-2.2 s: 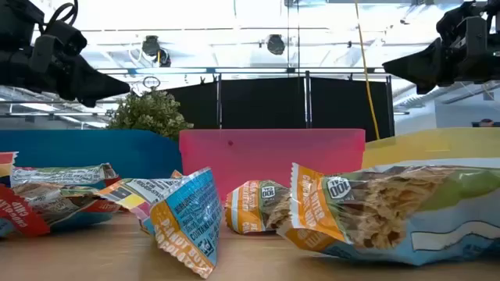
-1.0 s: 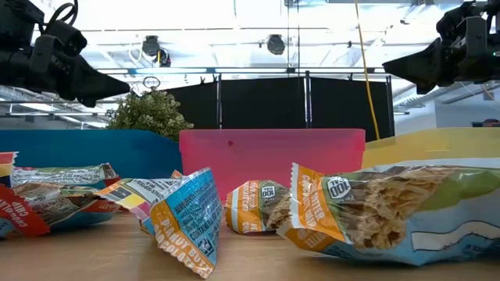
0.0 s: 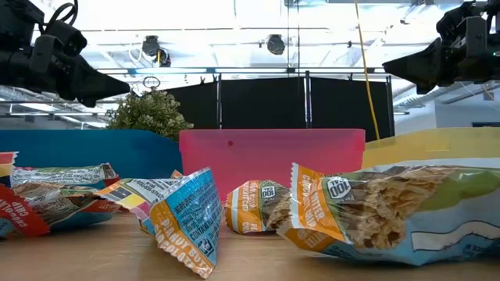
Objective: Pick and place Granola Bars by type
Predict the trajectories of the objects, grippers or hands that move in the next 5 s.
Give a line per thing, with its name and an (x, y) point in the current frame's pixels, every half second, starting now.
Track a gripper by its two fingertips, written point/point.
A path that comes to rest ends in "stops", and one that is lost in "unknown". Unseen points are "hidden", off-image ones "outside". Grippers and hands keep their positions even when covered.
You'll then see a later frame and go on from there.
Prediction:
robot's left gripper: (127, 91)/(126, 89) (127, 91)/(126, 89) (127, 91)/(126, 89) (127, 91)/(126, 89) (127, 91)/(126, 89) (127, 91)/(126, 89) (128, 86)/(127, 84) (135, 42)/(134, 39) (190, 61)/(186, 61) (232, 81)/(224, 83) (221, 118)/(149, 133)

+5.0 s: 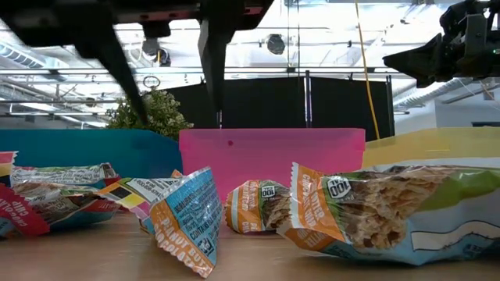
orange and blue peanut butter granola bar: (177, 214) (177, 214) (177, 214) (200, 166) (223, 119) (243, 112) (260, 132) (270, 144) hidden hidden hidden
robot's left gripper: (221, 118)/(149, 133) (238, 153)/(135, 176) (236, 172)/(165, 185) (211, 212)/(151, 220) (179, 210)/(167, 212) (262, 17)/(258, 16) (261, 113)/(261, 113) (253, 173)/(252, 174) (249, 175)/(246, 176) (251, 94)/(239, 95) (162, 10)/(162, 9)

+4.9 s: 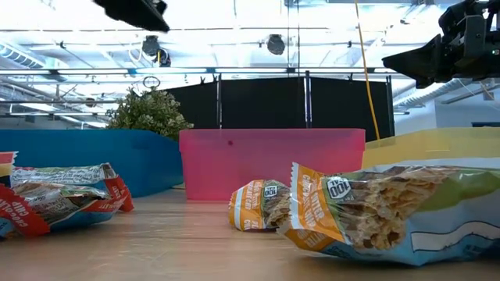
robot's left gripper: (167, 26)/(167, 26) (146, 37)/(146, 37) (150, 37)/(149, 36) (149, 57)/(147, 56) (149, 56)/(146, 54) (149, 54)/(147, 53) (149, 53)/(147, 53) (150, 50)/(148, 49) (150, 50)/(147, 50) stops
robot's right gripper: (379, 78)/(379, 78) (381, 80)/(381, 80) (366, 40)/(366, 40) (374, 6)/(372, 7) outside outside outside outside outside outside (457, 69)/(454, 69)

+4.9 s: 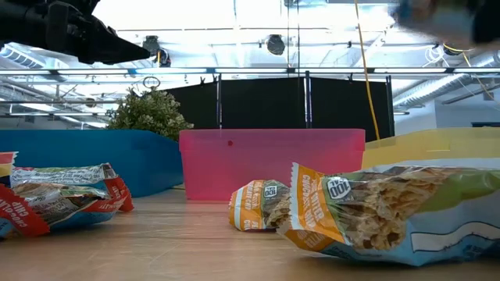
robot's left gripper: (149, 54)/(147, 53) (149, 54)/(147, 53) (149, 54)/(147, 53) (149, 55)/(147, 54) (149, 55)/(147, 54) (147, 61)/(145, 60) (146, 62)/(144, 61) (149, 54)/(146, 51) (84, 44)/(46, 28) (41, 110)/outside outside
robot's right gripper: (469, 58)/(464, 60) (423, 125)/(420, 125) (454, 183)/(450, 182) (453, 174)/(439, 171) (388, 74)/(381, 80) (367, 43)/(367, 44) (375, 50)/(375, 50) (372, 88)/(372, 88) (372, 89)/(372, 89) stops

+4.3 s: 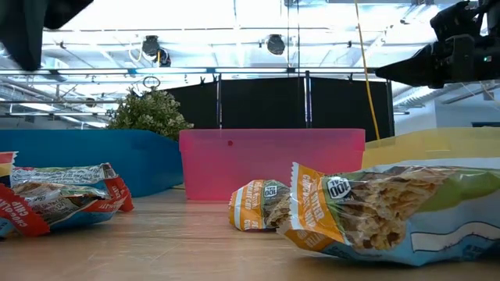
robot's left gripper: (39, 77)/outside outside outside outside outside outside outside outside outside outside (36, 53)/(30, 51)

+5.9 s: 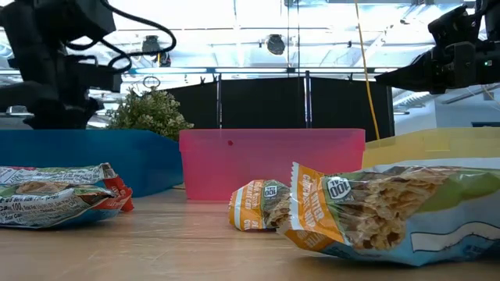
granola bar with white wrapper flap: (434, 194) (434, 194) (434, 194) (434, 194) (434, 194) (434, 194) (434, 194) (434, 194) (434, 194) (430, 170) (423, 131)
robot's left gripper: (78, 166)/(76, 166) (101, 139)/(87, 136) (132, 30)/(130, 29) (130, 54)/(130, 54) (136, 64)/(135, 63) (136, 69)/(133, 68) (135, 75)/(131, 74) (136, 68)/(133, 67) stops
robot's right gripper: (373, 96)/(373, 96) (373, 96)/(373, 96) (373, 96)/(373, 96) (373, 94)/(373, 94) (358, 41)/(358, 41) outside outside (468, 55)/(427, 67) outside outside outside

